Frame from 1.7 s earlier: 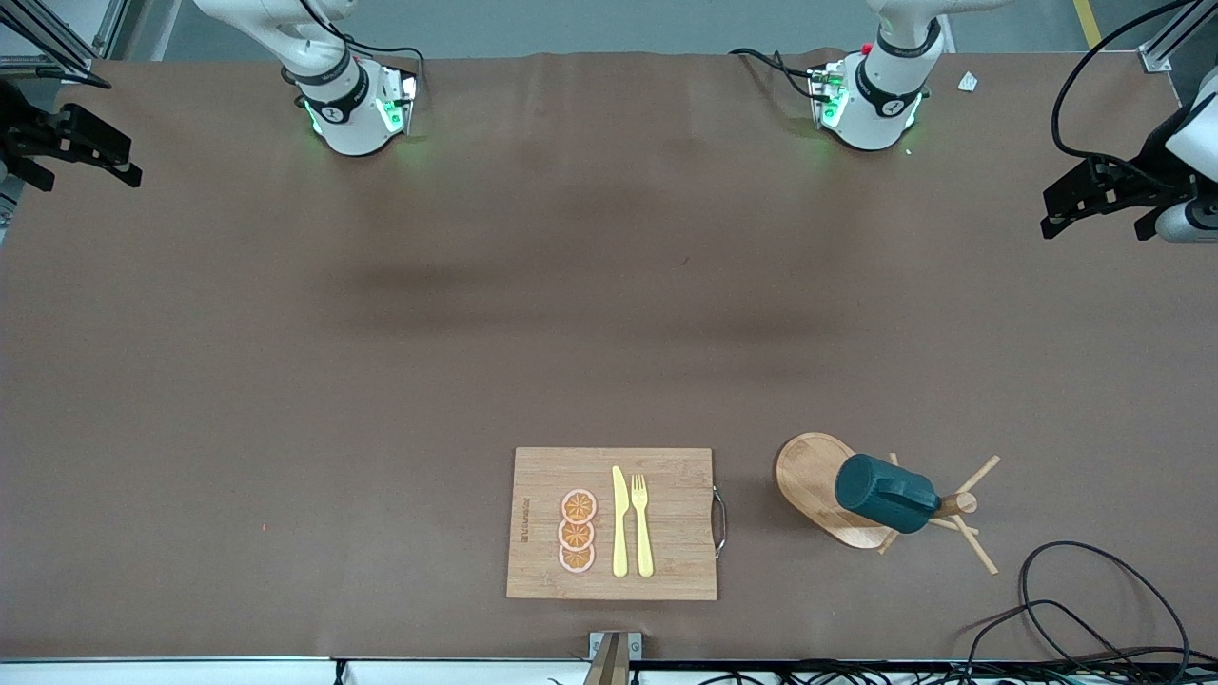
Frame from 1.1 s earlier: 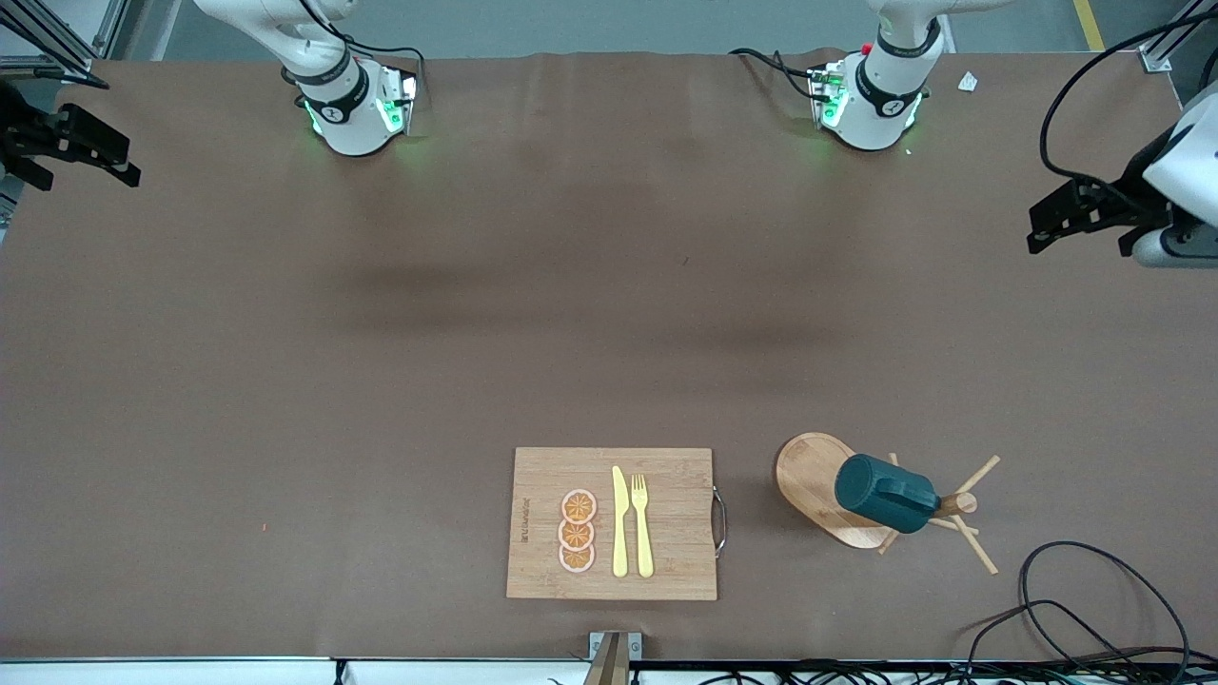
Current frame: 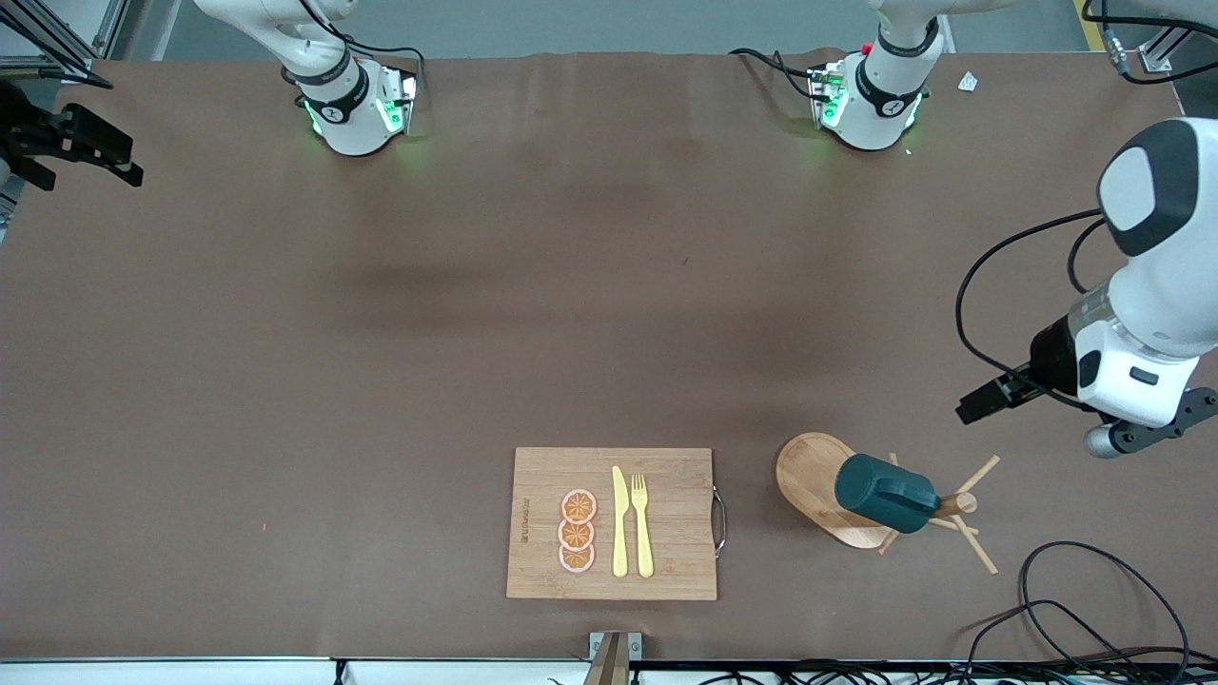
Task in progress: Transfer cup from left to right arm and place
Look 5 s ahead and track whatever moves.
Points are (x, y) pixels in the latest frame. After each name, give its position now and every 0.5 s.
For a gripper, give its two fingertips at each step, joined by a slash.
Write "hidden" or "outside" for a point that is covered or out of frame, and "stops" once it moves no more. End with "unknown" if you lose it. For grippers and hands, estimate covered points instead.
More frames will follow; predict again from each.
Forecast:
dark teal cup: (885, 493) (885, 493) (885, 493) (885, 490) (884, 489) (883, 490) (880, 495) (877, 501) (874, 506) (823, 486) (737, 447)
robot's left gripper: (964, 417)/(1021, 392) (941, 469)/(978, 427) (910, 482)/(931, 431) (901, 489)/(909, 447) (907, 501)/(914, 459) (902, 516)/(906, 473) (902, 509)/(903, 487) (900, 506)/(901, 493) (893, 506)/(893, 492) (844, 489)/(845, 475) (741, 440)/(749, 430)

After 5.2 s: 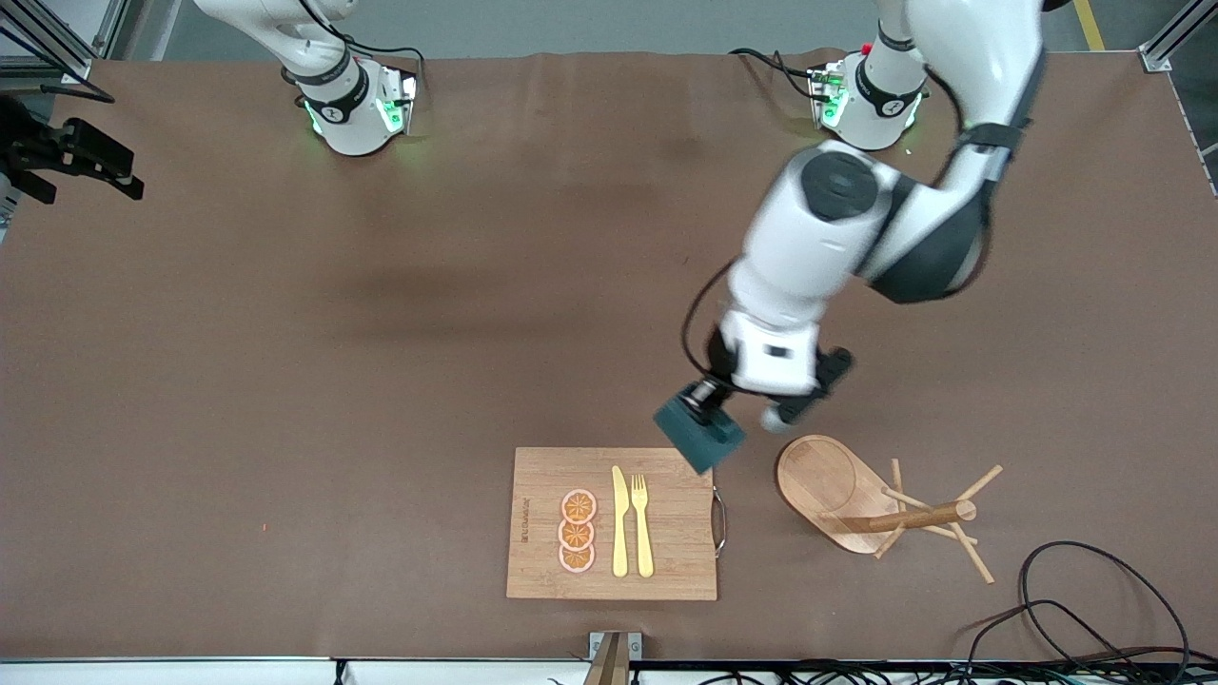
dark teal cup: (698, 428) (627, 402) (573, 354) (534, 343) (522, 342) (527, 336) stops
robot's left gripper: (697, 419)/(708, 410) (610, 382)/(623, 377) (556, 331)/(568, 328) (522, 317)/(534, 316) (515, 318)/(526, 318) (514, 311)/(538, 313) (507, 274)/(554, 272) (518, 225)/(564, 208) (550, 219)/(599, 192) (628, 264)/(684, 229) (763, 322)/(822, 283)
robot's right gripper: (57, 197)/(139, 193) (67, 244)/(143, 243) (98, 281)/(167, 282) (149, 323)/(214, 321) (208, 334)/(269, 336) (265, 337)/(324, 344) (316, 335)/(370, 345) (358, 320)/(411, 337) (418, 308)/(468, 328) (473, 299)/(524, 308) (489, 304)/(540, 305)

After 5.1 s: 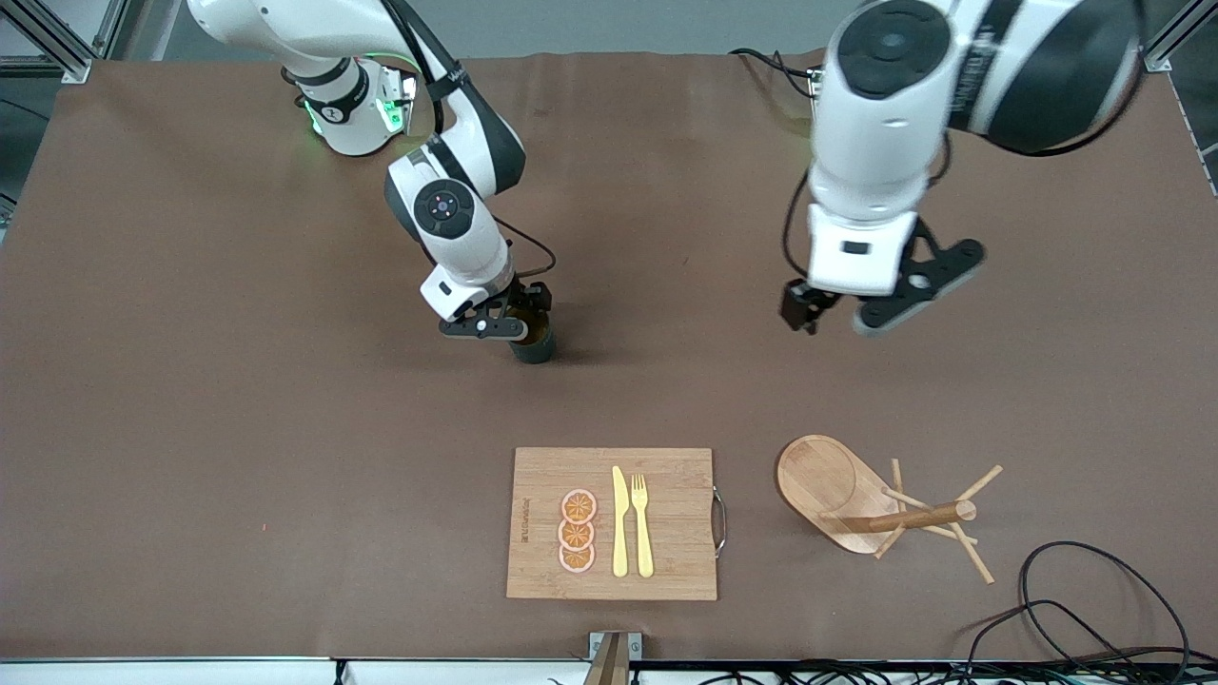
dark teal cup: (529, 333) (529, 333) (523, 336) (482, 341) (427, 346) (374, 350) (328, 352) (282, 354) stops
robot's left gripper: (807, 327)/(869, 288) (906, 333)/(973, 295) (978, 316)/(1056, 290) (1052, 262)/(1137, 253) (1071, 229)/(1160, 227) (1069, 218)/(1157, 221) (1029, 200)/(1114, 207) stops
robot's right gripper: (489, 311)/(537, 311) (494, 327)/(518, 328) (501, 339)/(503, 338) (487, 348)/(489, 348) (423, 363)/(425, 362) (347, 368)/(348, 366) (279, 375)/(281, 373) (258, 376)/(259, 373) (270, 375)/(270, 373) (270, 384)/(276, 366) (224, 387)/(247, 337)

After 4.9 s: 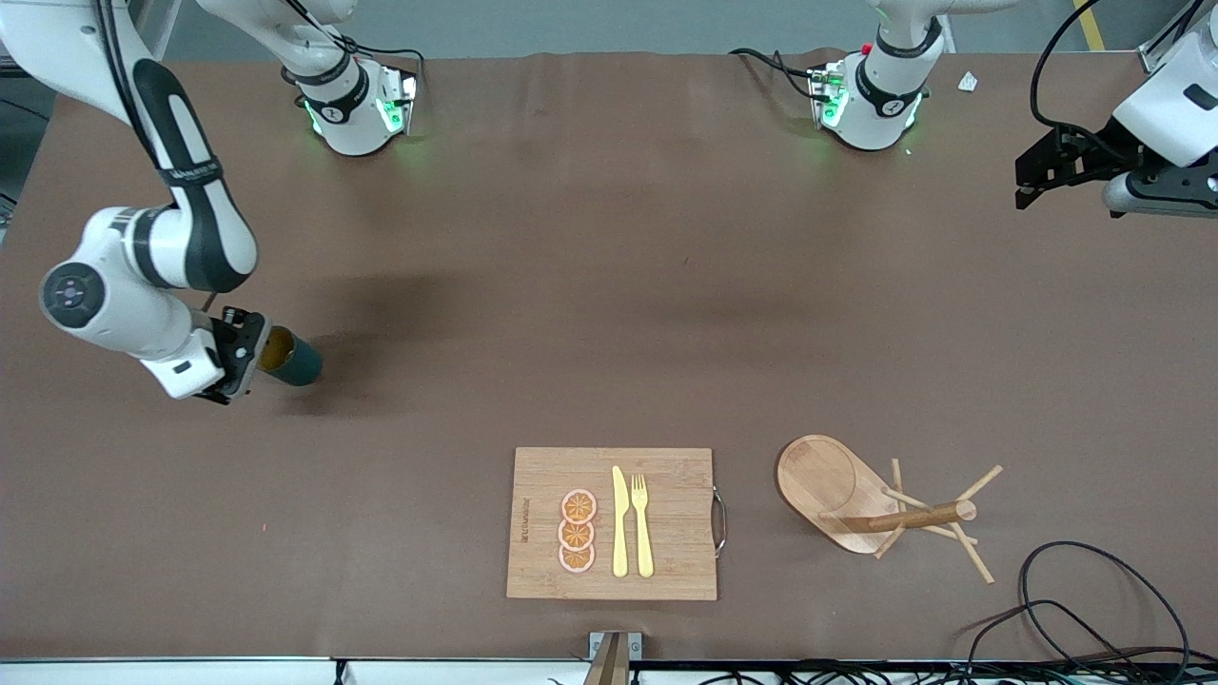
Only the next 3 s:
robot's left gripper: (1021, 204)/(1106, 211) (1028, 206)/(1114, 213) (1029, 206)/(1115, 213) (1030, 206)/(1117, 212) stops
robot's right gripper: (241, 389)/(259, 343) (177, 365)/(217, 317) (139, 310)/(202, 280) (92, 274)/(166, 260) (87, 267)/(162, 262) (74, 244)/(150, 243) (79, 211)/(156, 212)

